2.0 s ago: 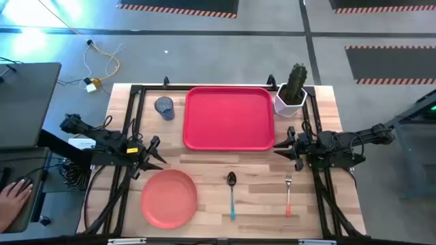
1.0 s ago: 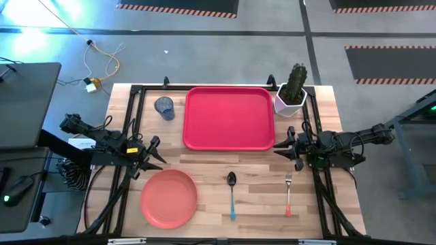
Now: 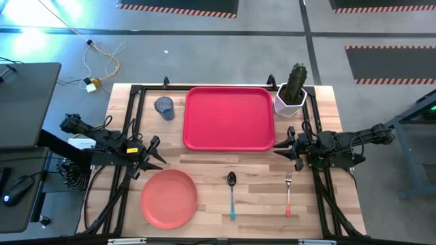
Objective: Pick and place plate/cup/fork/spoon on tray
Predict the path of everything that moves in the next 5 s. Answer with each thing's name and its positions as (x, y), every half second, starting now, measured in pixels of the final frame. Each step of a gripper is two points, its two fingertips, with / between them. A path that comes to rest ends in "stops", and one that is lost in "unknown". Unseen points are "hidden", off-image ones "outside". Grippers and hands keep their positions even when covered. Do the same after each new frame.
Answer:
robot's left gripper: (166, 164)/(163, 169) (166, 164)/(163, 169) (170, 151)/(168, 155) (167, 132)/(166, 134) (164, 125)/(164, 127) (165, 125)/(164, 127) (156, 120)/(155, 125) (161, 127)/(160, 135) (166, 144)/(166, 151) (175, 155)/(174, 162) (178, 164)/(176, 171)
robot's right gripper: (274, 151)/(273, 147) (274, 151)/(273, 147) (274, 151)/(273, 147) (274, 151)/(273, 147) (275, 150)/(273, 147) (276, 147)/(275, 145) (281, 133)/(279, 131) (290, 126)/(288, 124) (288, 127)/(286, 125) stops

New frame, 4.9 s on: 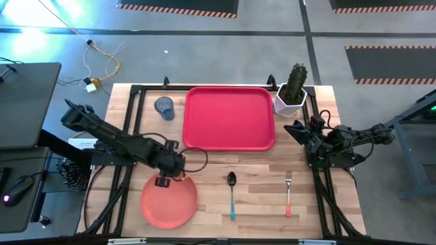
salmon pink plate: (169, 199) (169, 199) (169, 199) (169, 198) (172, 200) (184, 198) (213, 174) (230, 140) (230, 114) (228, 95) (230, 94)
robot's left gripper: (177, 163)/(176, 170) (181, 167)/(179, 174) (183, 168)/(181, 175) (183, 167)/(182, 173) (182, 173)/(182, 173) (186, 168)/(186, 168) (201, 150)/(201, 150) (210, 122)/(210, 122) (210, 101)/(210, 101) (204, 84)/(204, 84) (207, 85)/(208, 85)
robot's right gripper: (286, 129)/(284, 127) (285, 130)/(283, 128) (284, 131)/(282, 129) (284, 131)/(282, 129) (283, 131)/(282, 129) (283, 131)/(282, 129) (283, 131)/(281, 129) (283, 123)/(282, 122) stops

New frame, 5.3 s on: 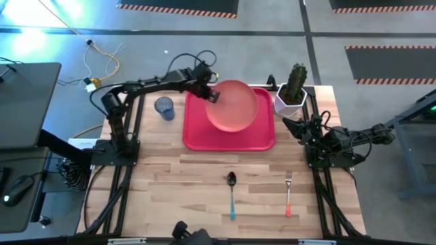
salmon pink plate: (231, 105) (232, 114) stops
robot's left gripper: (210, 95)/(210, 95) (210, 102)/(210, 102) (208, 103)/(208, 103) (209, 104)/(209, 104) (208, 104)/(210, 104) (210, 97)/(211, 98) (210, 92)/(211, 93) (206, 98)/(207, 99) (207, 111)/(207, 112) (208, 117)/(209, 119) (208, 117)/(209, 119)
robot's right gripper: (283, 120)/(283, 119) (283, 120)/(283, 119) (283, 120)/(282, 119) (283, 121)/(282, 119) (282, 121)/(282, 119) (284, 122)/(283, 120) (290, 123)/(288, 121) (265, 151)/(267, 151) (266, 178)/(269, 178) (283, 190)/(287, 190) (288, 190)/(292, 190)

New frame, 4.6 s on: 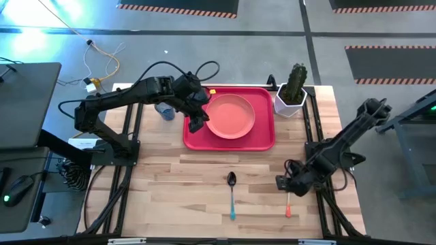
orange-handled fork: (288, 194) (288, 194) (287, 193) (286, 191) (284, 185) (279, 161) (274, 137) (270, 118) (267, 101) (264, 114) (264, 120)
robot's left gripper: (208, 117)/(209, 119) (208, 117)/(209, 119) (208, 117)/(209, 119) (208, 117)/(209, 119) (208, 117)/(209, 119) (208, 117)/(209, 119) (209, 113)/(209, 115) (206, 103)/(206, 104) (204, 98)/(205, 99) stops
robot's right gripper: (287, 191)/(291, 192) (288, 190)/(292, 190) (287, 192)/(291, 191) (288, 192)/(289, 192) (278, 184)/(278, 184) (266, 161)/(266, 161) (265, 131)/(265, 131) (261, 110)/(261, 110) (264, 97)/(264, 97) (263, 108)/(263, 108) (262, 118)/(262, 118)

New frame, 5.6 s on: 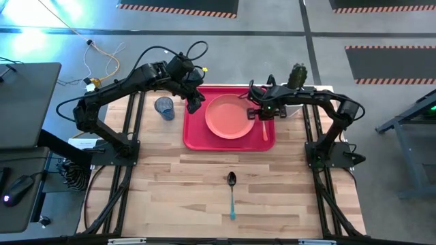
robot's left gripper: (204, 97)/(204, 99) (204, 97)/(204, 99) (204, 97)/(204, 99) (204, 97)/(204, 99) (204, 97)/(204, 99) (204, 97)/(204, 99) (204, 97)/(204, 99) (204, 97)/(204, 99) (203, 98)/(204, 99) (193, 97)/(194, 99) (179, 95)/(182, 98)
robot's right gripper: (262, 119)/(262, 119) (263, 118)/(263, 118) (262, 120)/(262, 120) (262, 120)/(262, 120) (264, 125)/(264, 125) (265, 121)/(265, 121) (264, 120)/(265, 120) (264, 120)/(266, 120) (261, 116)/(264, 116) (255, 113)/(258, 113) (248, 93)/(251, 92)

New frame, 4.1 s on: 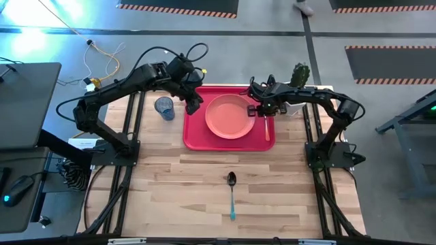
translucent blue cup: (165, 108) (165, 108) (165, 108) (165, 108) (165, 108) (163, 110) (173, 103) (185, 93) (195, 86) (196, 93) (196, 100)
robot's left gripper: (202, 99)/(202, 101) (191, 96)/(192, 98) (177, 96)/(180, 99) (168, 103)/(172, 106) (168, 109)/(172, 112) (170, 110)/(171, 111) (171, 109)/(171, 109) (186, 92)/(186, 92) (193, 92)/(193, 92) (193, 99)/(193, 99) (194, 104)/(194, 104)
robot's right gripper: (261, 116)/(264, 116) (254, 110)/(256, 110) (248, 87)/(251, 86) (252, 78)/(254, 77) stops

